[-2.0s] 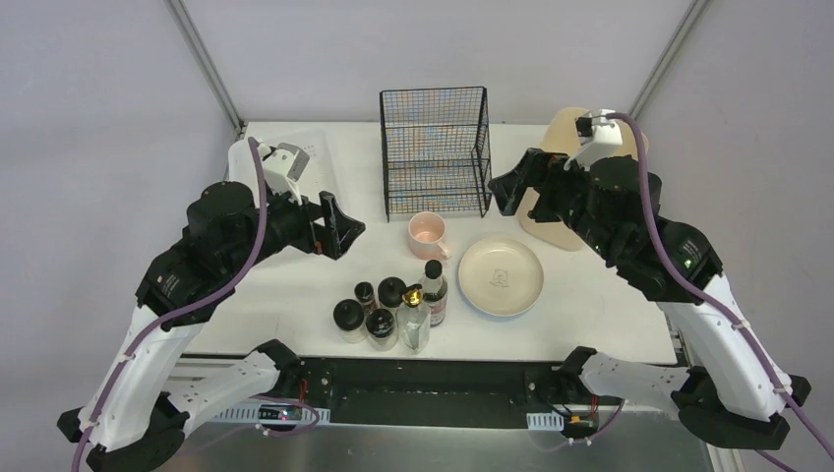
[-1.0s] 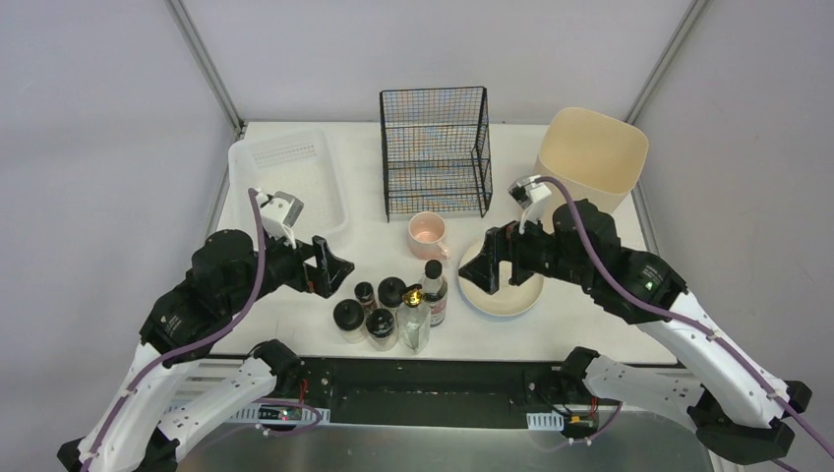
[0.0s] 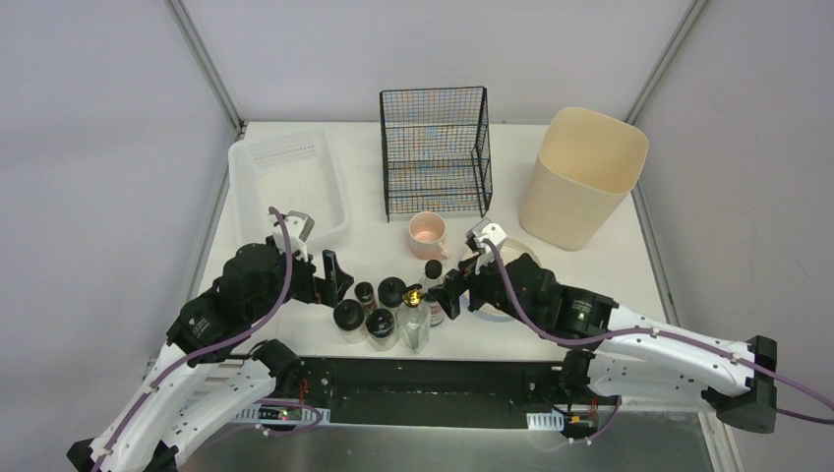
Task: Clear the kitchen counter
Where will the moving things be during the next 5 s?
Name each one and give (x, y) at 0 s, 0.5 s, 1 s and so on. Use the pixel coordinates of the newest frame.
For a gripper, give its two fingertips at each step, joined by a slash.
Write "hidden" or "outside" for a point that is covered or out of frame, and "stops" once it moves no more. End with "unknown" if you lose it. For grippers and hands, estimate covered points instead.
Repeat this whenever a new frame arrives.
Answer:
clear bottle with red label and black cap: (434, 295) (434, 295) (434, 294) (436, 294) (450, 286) (471, 242) (477, 172) (471, 112) (475, 75) (473, 66) (470, 81)
right gripper: (451, 317)/(429, 289) (444, 309)/(425, 282) (439, 301)/(423, 276) (443, 296)/(428, 274) (456, 290)/(442, 267) (477, 247)/(463, 224) (480, 172)/(469, 150) (477, 105)/(470, 85) (486, 69)/(478, 55) (487, 63)/(478, 48) (480, 74)/(473, 58)

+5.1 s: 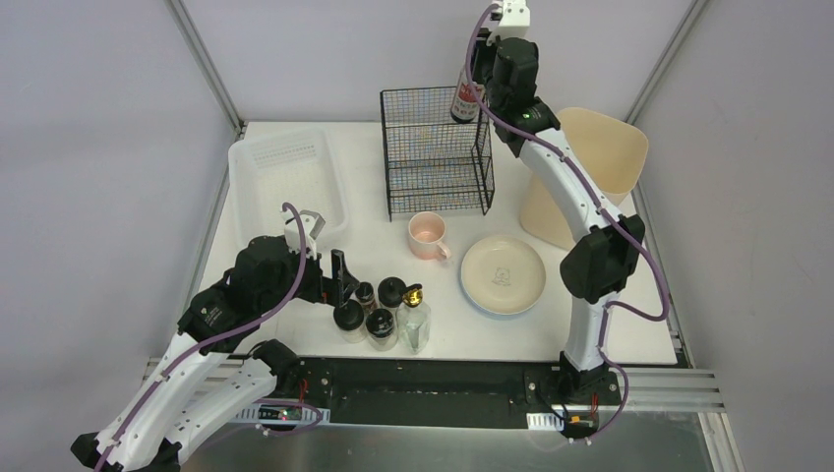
clear bottle with red label and black cap: (469, 86) (467, 105) (470, 121) (471, 129) stops
right gripper: (478, 78)/(472, 61) (465, 89)/(474, 81) (461, 102)/(478, 95) (465, 108)/(481, 101) (469, 108)/(486, 99) (472, 145)/(484, 116) (482, 235)/(470, 201) (479, 318)/(450, 294) (454, 345)/(427, 320) (432, 335)/(412, 307) (422, 322)/(408, 294)

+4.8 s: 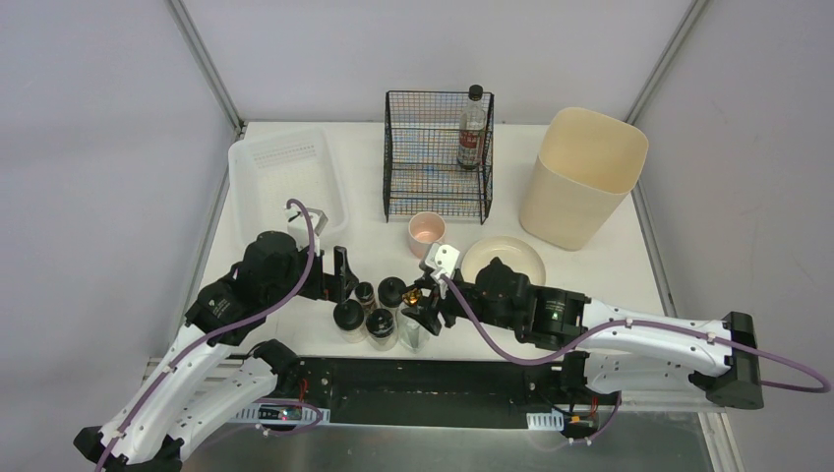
glass bottle with gold pourer: (414, 322) (417, 323) (431, 324) (440, 268) (437, 195) (437, 113) (436, 90) (425, 101) (423, 119) stops
right gripper: (422, 323)/(407, 295) (422, 319)/(412, 292) (434, 317)/(426, 290) (443, 264)/(437, 234) (429, 194)/(421, 167) (430, 104)/(437, 82) (432, 83)/(443, 65) (420, 91)/(433, 76) (415, 107)/(430, 94) (411, 112)/(432, 101) (408, 120)/(436, 107)

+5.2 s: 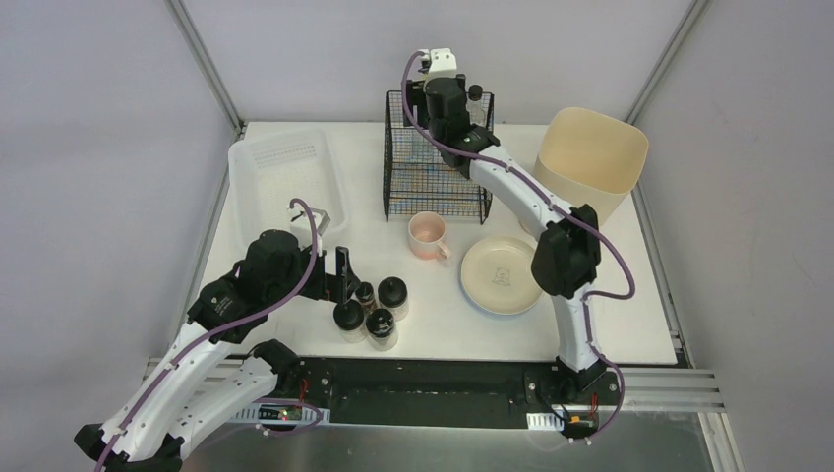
left gripper: (341, 249)/(360, 282) (339, 247)/(355, 279) (333, 245)/(348, 276) stops
right gripper: (407, 124)/(437, 110) (409, 186)/(423, 164) (412, 277)/(401, 236) (391, 300)/(397, 263) (380, 306)/(400, 274) (377, 306)/(400, 275) (379, 310)/(401, 278) (380, 316)/(403, 281) (376, 316)/(402, 283) stops

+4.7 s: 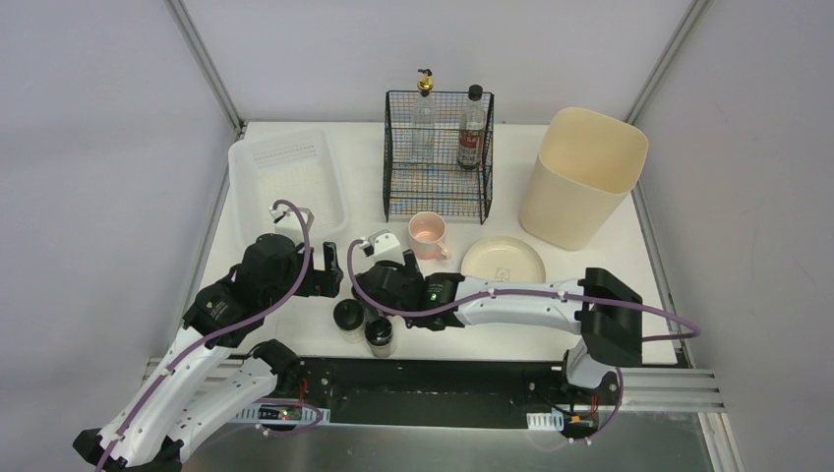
spice jar with matte black lid: hidden hidden hidden hidden hidden hidden (463, 146) (464, 160) (465, 168) stops
right gripper: (373, 313)/(399, 284) (374, 306)/(400, 279) (383, 282)/(406, 254) (418, 217)/(443, 194) (428, 187)/(455, 172) (439, 158)/(468, 149) (446, 143)/(477, 139) (448, 154)/(479, 153) (448, 159)/(481, 158) (447, 154)/(484, 152) (446, 178)/(479, 176)

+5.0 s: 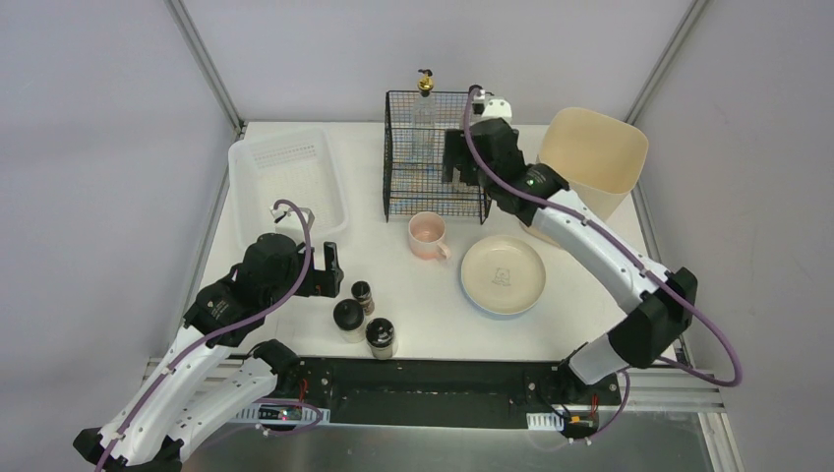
spice jar with glossy black lid: (380, 338) (380, 338) (380, 338) (380, 338) (380, 338) (380, 338) (382, 334) hidden hidden (424, 151) (423, 149)
left gripper: (330, 244)/(343, 274) (310, 240)/(324, 276) (287, 240)/(307, 279) stops
right gripper: (446, 181)/(478, 179) (428, 289)/(419, 252) (406, 345)/(383, 305) (388, 367)/(368, 321) (381, 368)/(371, 321) (380, 363)/(375, 320) (384, 356)/(377, 317) (404, 293)/(397, 252) (419, 186)/(439, 165) (412, 164)/(439, 151) (407, 156)/(437, 147)

